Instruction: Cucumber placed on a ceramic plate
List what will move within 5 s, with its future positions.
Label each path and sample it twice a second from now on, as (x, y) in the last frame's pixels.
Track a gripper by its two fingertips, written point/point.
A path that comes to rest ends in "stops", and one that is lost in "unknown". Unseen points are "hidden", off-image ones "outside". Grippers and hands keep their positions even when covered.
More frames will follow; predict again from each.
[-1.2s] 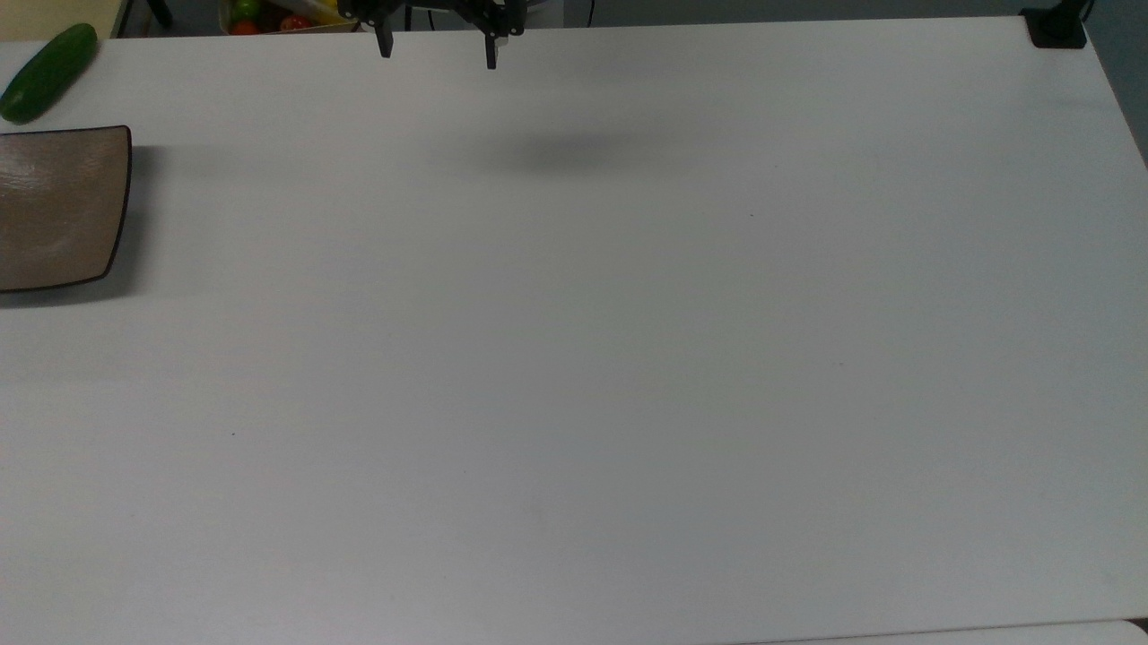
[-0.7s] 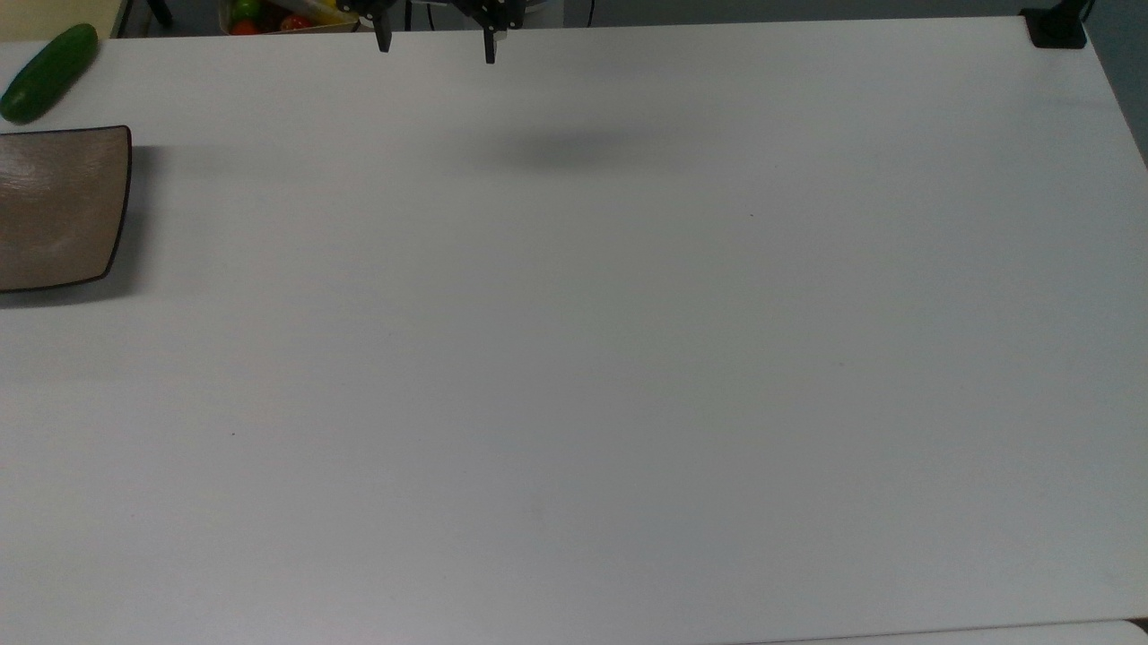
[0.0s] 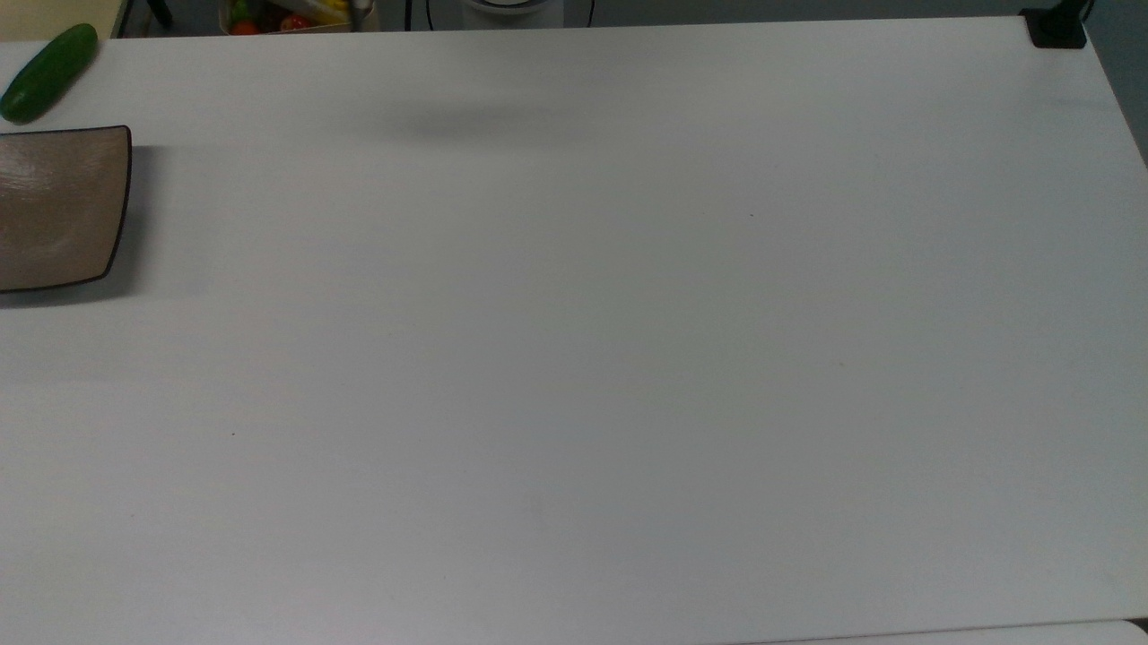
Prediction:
green cucumber: (48, 73) (48, 73) (48, 73) (48, 73) (48, 73) (47, 73) (44, 72) (39, 67) (38, 89) (41, 186) (50, 206)
black two-finger gripper: outside outside (7, 0)/(83, 25) (1, 13)/(58, 46) (3, 36)/(70, 68) (19, 54)/(69, 79) (33, 66)/(63, 85) (25, 63)/(55, 83) (16, 81)/(48, 104) (2, 150)/(35, 183) (0, 160)/(32, 198)

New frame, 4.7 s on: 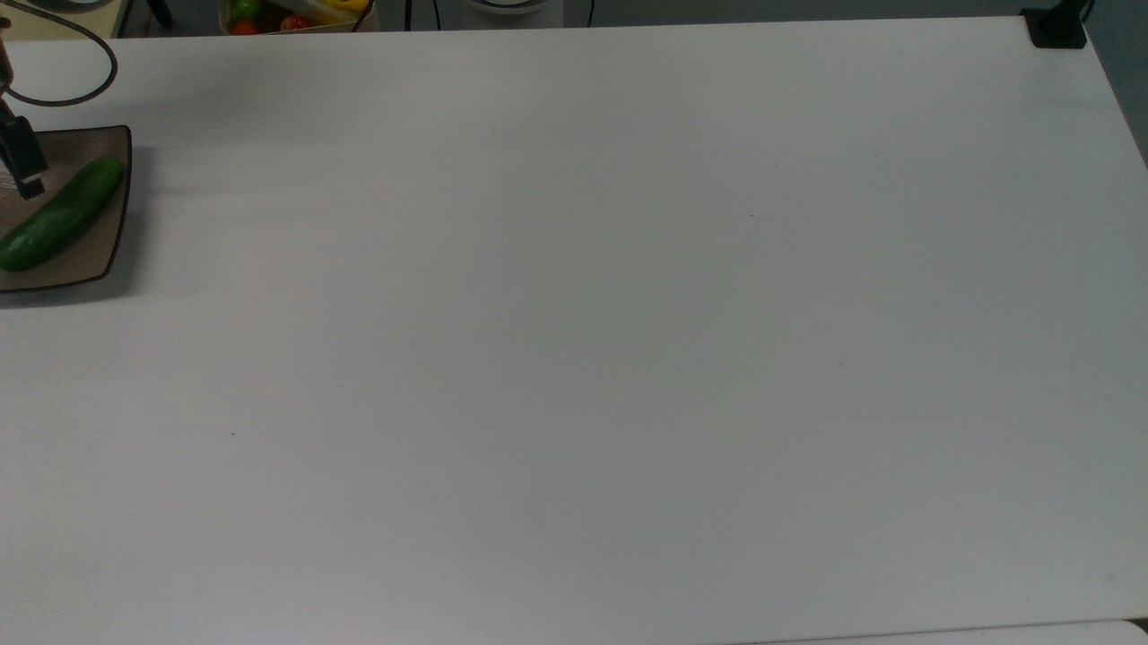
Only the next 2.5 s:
green cucumber: (61, 215) (40, 199) (55, 211) (43, 201) (52, 208) (45, 202)
black two-finger gripper: (0, 158)/(34, 195) (0, 163)/(29, 200) (61, 103)/(139, 133) (232, 74)/(329, 102) (346, 64)/(455, 83) (375, 79)/(481, 95)

